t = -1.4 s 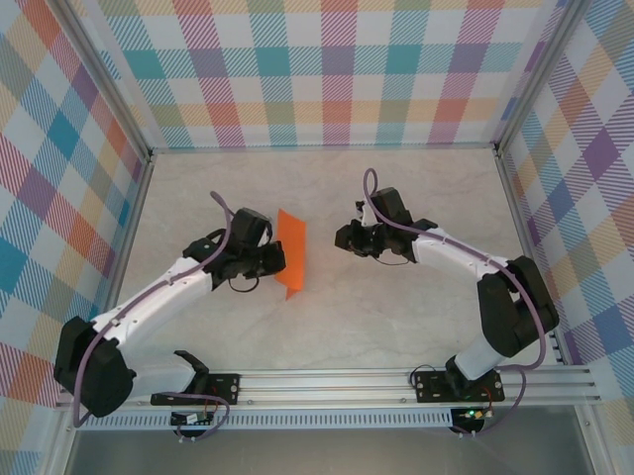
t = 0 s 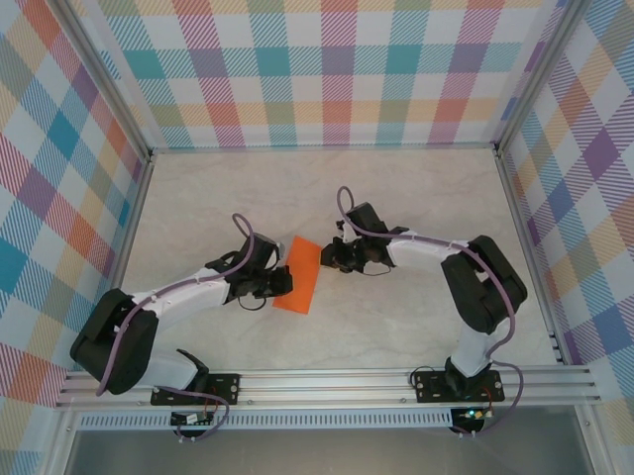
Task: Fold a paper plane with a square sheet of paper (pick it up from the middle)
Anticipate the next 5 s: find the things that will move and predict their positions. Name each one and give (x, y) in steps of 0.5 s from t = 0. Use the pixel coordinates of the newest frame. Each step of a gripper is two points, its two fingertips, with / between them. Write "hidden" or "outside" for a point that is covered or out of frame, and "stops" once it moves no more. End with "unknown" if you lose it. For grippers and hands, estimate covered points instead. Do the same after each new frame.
robot's left gripper: (290, 285)/(290, 285) (285, 288)/(288, 288) (290, 290)/(300, 287) (299, 281)/(311, 275) (299, 282)/(306, 279) (298, 283)/(303, 280) (299, 282)/(302, 281) (298, 283)/(302, 281) (299, 284)/(304, 282) (299, 287)/(304, 285) (299, 289)/(303, 287)
robot's right gripper: (320, 264)/(324, 265) (303, 269)/(307, 270) (304, 273)/(308, 274) (304, 272)/(307, 274) (309, 262)/(316, 265) (314, 272)/(323, 275) (310, 281)/(316, 283) (310, 280)/(311, 280) stops

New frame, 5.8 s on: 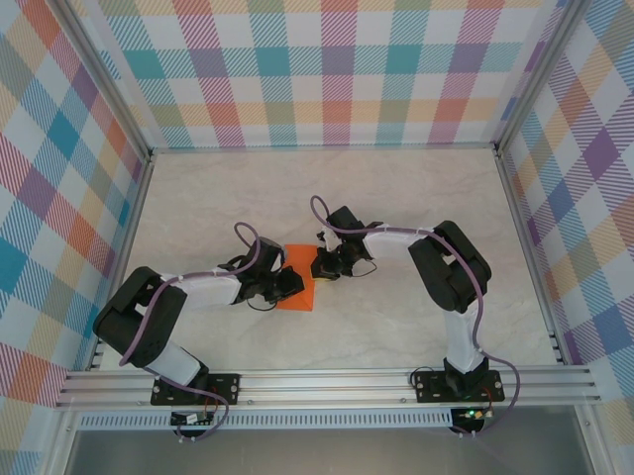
robot's right gripper: (312, 278)/(313, 278) (312, 278)/(313, 278) (309, 275)/(314, 276) (313, 277)/(316, 277) (305, 295)/(306, 296) (307, 301)/(308, 301) (306, 307)/(307, 307) (308, 301)/(309, 302) stops

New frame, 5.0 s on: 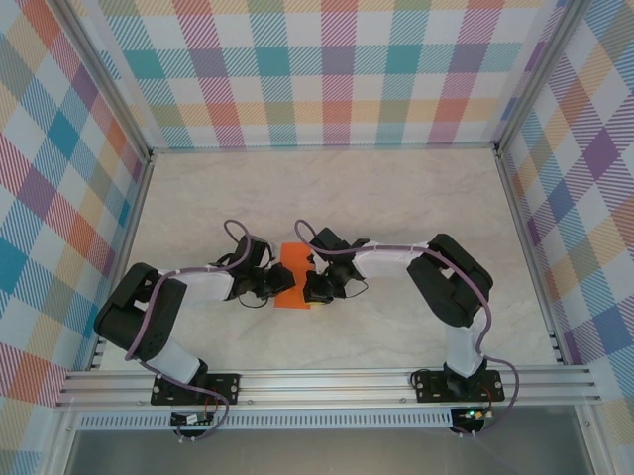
orange paper sheet: (294, 275) (295, 275) (295, 275) (295, 275) (297, 275) (297, 275) (298, 275) (298, 274) (298, 273) (299, 273) (282, 269)
robot's left gripper: (290, 284)/(293, 283) (279, 272)/(282, 270) (283, 268)/(287, 266) (288, 275)/(289, 274) (289, 276)/(290, 275) (289, 276)/(290, 275) (289, 276)/(290, 275) (287, 275)/(292, 272) (280, 278)/(289, 271) (288, 285)/(297, 278) (294, 279)/(299, 276)
robot's right gripper: (309, 303)/(310, 303) (309, 303)/(310, 303) (310, 303)/(311, 303) (309, 303)/(310, 303) (297, 286)/(299, 286) (295, 290)/(297, 290) (308, 307)/(309, 307) (313, 296)/(315, 296) (304, 276)/(309, 276) stops

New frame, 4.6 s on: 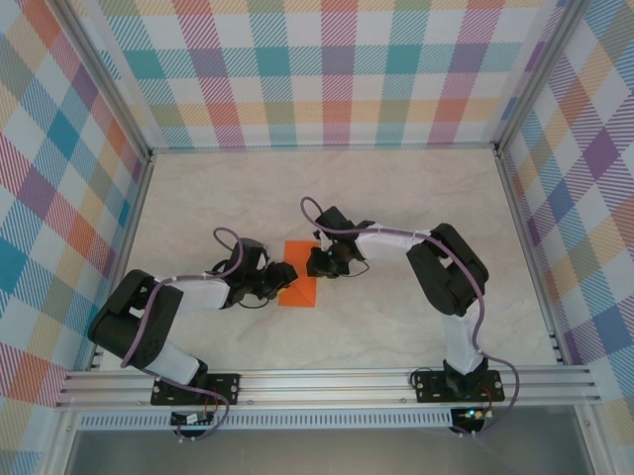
orange paper sheet: (299, 273) (278, 268) (257, 262) (240, 254) (261, 257) (282, 259) (295, 260) (295, 259) (295, 259) (298, 263) (302, 270)
robot's left gripper: (289, 285)/(297, 278) (295, 279)/(298, 276) (280, 260)/(280, 260) (251, 248)/(251, 248) (281, 258)/(282, 258) (305, 266)/(315, 270) (304, 243)/(324, 243) (276, 253)/(292, 248) (275, 256)/(289, 249) (278, 258)/(293, 252) (288, 262)/(295, 259)
robot's right gripper: (310, 276)/(314, 276) (309, 276)/(314, 276) (323, 251)/(345, 254) (349, 248)/(382, 252) (372, 249)/(405, 258) (382, 252)/(416, 265) (356, 258)/(386, 269) (320, 276)/(338, 285) (310, 281)/(319, 286) (315, 286)/(315, 286) (326, 295)/(327, 295)

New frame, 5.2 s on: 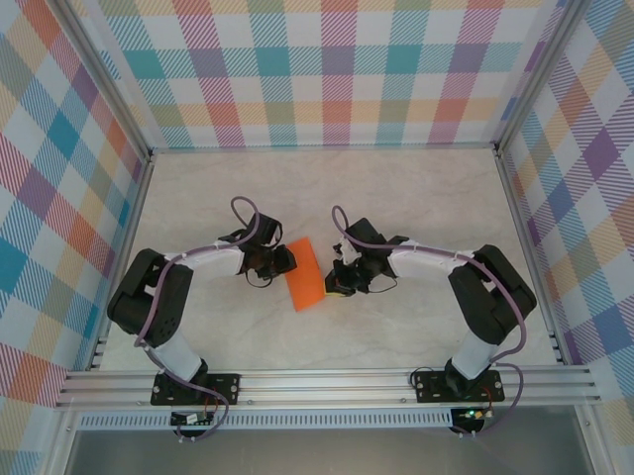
robot's right gripper: (326, 293)/(326, 293) (310, 278)/(310, 278) (304, 278)/(304, 278) (307, 282)/(307, 282) (300, 277)/(300, 277) stops

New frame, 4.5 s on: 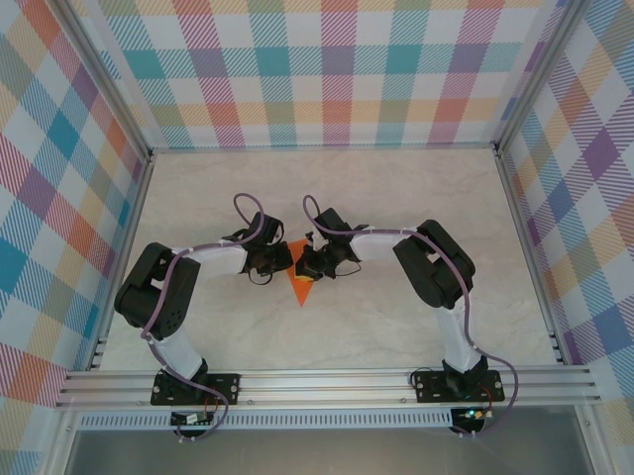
robot's left gripper: (285, 263)/(288, 262) (285, 263)/(288, 262) (285, 262)/(288, 262) (269, 255)/(272, 253) (267, 271)/(271, 269) (295, 286)/(296, 285) (302, 294)/(302, 293) stops
robot's right gripper: (296, 277)/(296, 277) (296, 278)/(296, 278) (294, 277)/(298, 278) (292, 276)/(298, 278) (292, 276)/(298, 278) (294, 276)/(298, 278) (294, 276)/(298, 278) (294, 276)/(299, 277) (304, 270)/(308, 270) (310, 284)/(310, 284) (311, 281)/(312, 281)

